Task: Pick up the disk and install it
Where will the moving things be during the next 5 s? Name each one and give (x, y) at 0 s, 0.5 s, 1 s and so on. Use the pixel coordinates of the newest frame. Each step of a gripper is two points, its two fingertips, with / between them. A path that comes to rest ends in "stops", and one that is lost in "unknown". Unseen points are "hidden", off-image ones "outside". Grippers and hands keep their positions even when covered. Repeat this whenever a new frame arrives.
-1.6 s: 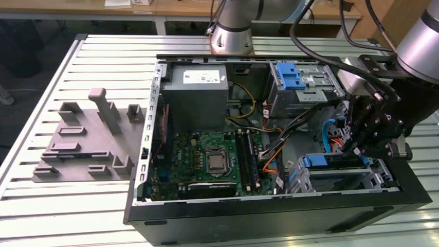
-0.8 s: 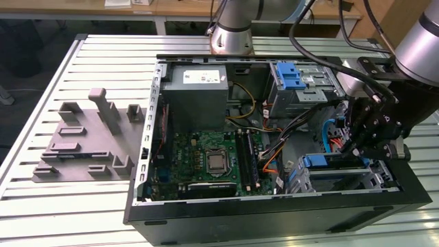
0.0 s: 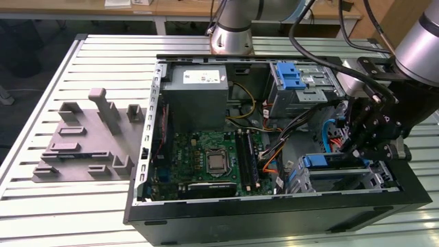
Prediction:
gripper: (347, 153)/(348, 157) (348, 149)/(352, 156) (349, 148)/(352, 154) (351, 151)/(351, 151) (351, 151)/(351, 151) (351, 151)/(351, 151) (351, 151)/(351, 151) (348, 151)/(348, 151) (347, 151)/(347, 151) (348, 150)/(348, 150) (350, 147)/(350, 147)

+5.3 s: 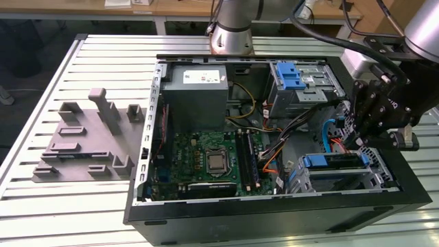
gripper: (351, 146)/(351, 146) (351, 145)/(352, 146) (352, 145)/(352, 145) (352, 145)/(352, 145) (352, 145)/(352, 145) (351, 145)/(351, 145) (342, 145)/(342, 145) (342, 140)/(342, 141) (343, 135)/(343, 135) (344, 129)/(345, 129) (342, 121)/(342, 121)

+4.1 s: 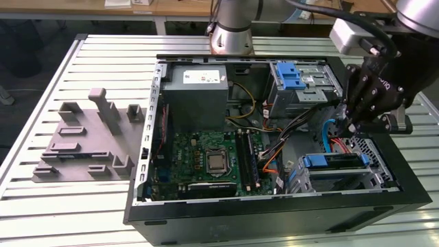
gripper: (343, 134)/(344, 134) (344, 128)/(345, 128) (341, 119)/(341, 120) (340, 116)/(340, 117) (340, 117)/(340, 117) (338, 116)/(340, 119) (336, 113)/(339, 119) (335, 116)/(338, 123) (335, 120)/(338, 127) (336, 125)/(337, 127) (335, 124)/(336, 127)

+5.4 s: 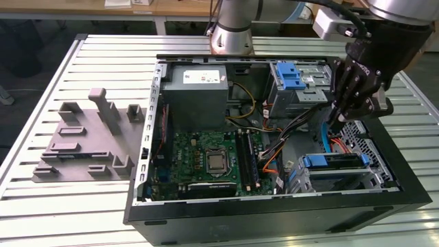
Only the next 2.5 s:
gripper: (333, 124)/(335, 127) (334, 127)/(335, 130) (334, 129)/(335, 131) (333, 132)/(335, 134) (332, 136)/(333, 138) (332, 136)/(333, 139)

